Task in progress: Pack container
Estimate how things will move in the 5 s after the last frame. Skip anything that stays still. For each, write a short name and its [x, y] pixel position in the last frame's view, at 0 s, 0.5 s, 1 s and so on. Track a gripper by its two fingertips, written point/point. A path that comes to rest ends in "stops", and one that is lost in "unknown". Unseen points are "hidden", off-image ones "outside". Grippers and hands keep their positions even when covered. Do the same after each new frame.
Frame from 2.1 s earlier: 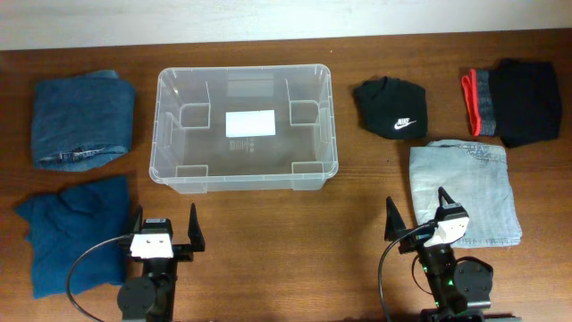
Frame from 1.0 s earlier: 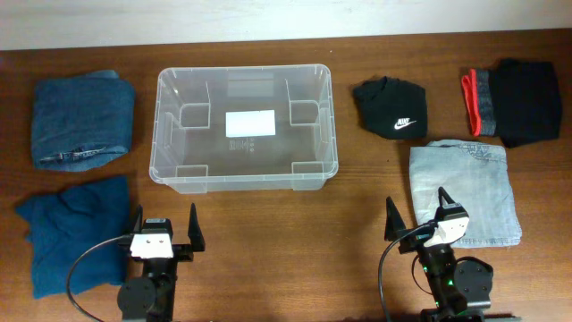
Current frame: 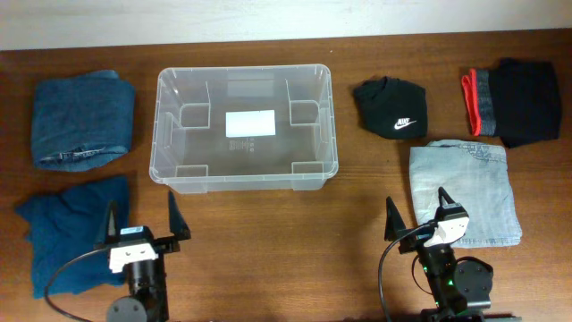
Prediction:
robot's left gripper: [111, 202]/[166, 193] [59, 194]/[132, 184] [58, 105]/[129, 105] outside/[59, 59] [38, 91]/[92, 87] [73, 109]/[118, 115] [89, 112]/[132, 120] [94, 114]/[135, 122] [90, 118]/[131, 126] [86, 117]/[127, 124] [85, 119]/[126, 124]

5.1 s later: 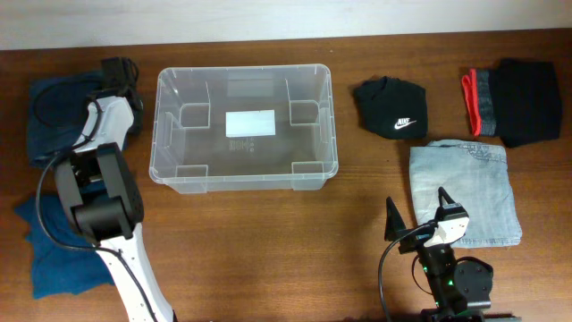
dark blue folded jeans: [79, 119] [76, 119] [70, 106] [73, 89] [80, 73] [87, 69] [95, 80] [142, 88] [198, 95] [192, 105] [197, 109]
robot's left gripper: [93, 120]/[121, 124] [102, 120]/[106, 121] [85, 99]/[91, 98] [55, 67]/[62, 64] [51, 74]/[58, 70] [42, 70]/[50, 66] [37, 109]/[46, 104] [97, 88]/[106, 86] [169, 97]/[178, 96] [136, 97]/[145, 96] [168, 101]/[176, 100]

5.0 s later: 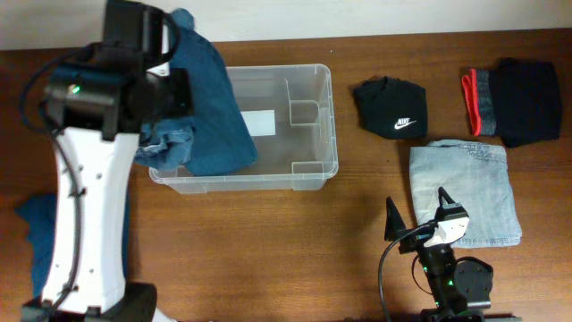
dark blue folded jeans: [197, 109] [240, 116] [256, 119] [263, 123] [269, 127] [276, 132] [271, 131] [272, 132] [273, 135] [279, 141] [286, 145]
clear plastic bin: [244, 127] [244, 127] [244, 127] [244, 127] [244, 127] [244, 127] [244, 127] [244, 127] [248, 128] [257, 132] [266, 136]
robot's left gripper: [168, 101]/[176, 100] [224, 110]/[232, 110] [248, 112]/[255, 112] [257, 116]/[266, 117] [253, 112]/[284, 116] [255, 106]/[285, 109] [267, 97]/[275, 97] [276, 116]/[276, 116] [286, 137]/[286, 137] [313, 155]/[313, 155] [302, 141]/[302, 141]

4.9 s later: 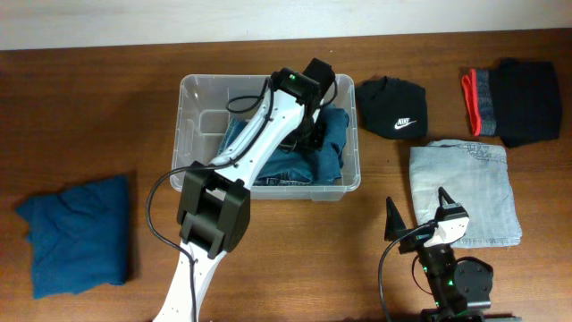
dark blue folded jeans: [286, 145] [286, 145] [286, 145] [284, 145] [284, 145] [283, 143] [274, 137] [271, 134] [274, 138] [278, 144] [281, 145]
clear plastic bin: [266, 136] [266, 136] [266, 136] [266, 136] [267, 136] [269, 135] [261, 129] [257, 127] [259, 130] [266, 135] [269, 137]
robot's left gripper: [304, 147]/[304, 147] [283, 129]/[283, 129] [302, 112]/[302, 112] [331, 133]/[331, 133] [332, 139]/[332, 139] [327, 138]/[328, 138] [311, 125]/[317, 125] [299, 109]/[312, 109] [301, 138]/[311, 139] [313, 147]/[323, 148] [309, 111]/[326, 112]

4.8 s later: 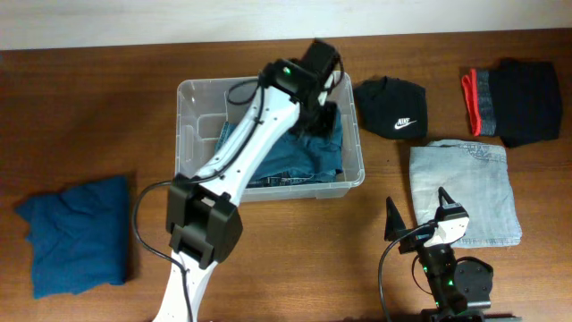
robot's left gripper: [311, 125]/[328, 127] [314, 120]/[324, 121] [314, 124]/[323, 125] [303, 141]/[303, 141] [319, 163]/[319, 163] [320, 171]/[320, 171] [314, 125]/[319, 126] [321, 122]/[324, 122] [320, 130]/[324, 131] [276, 97]/[324, 109] [166, 91]/[224, 93]

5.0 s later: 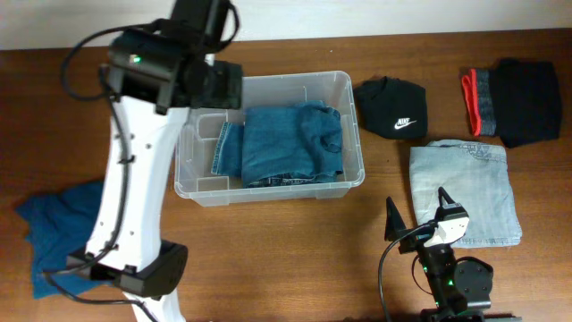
robot's left gripper: [166, 91]/[224, 93] [99, 126]/[160, 109] [75, 199]/[133, 175] [72, 246]/[128, 226] [82, 246]/[129, 222] [93, 240]/[135, 215] [91, 242]/[132, 217] [95, 238]/[136, 216] [103, 236]/[143, 217] [98, 240]/[137, 220] [84, 248]/[121, 223]

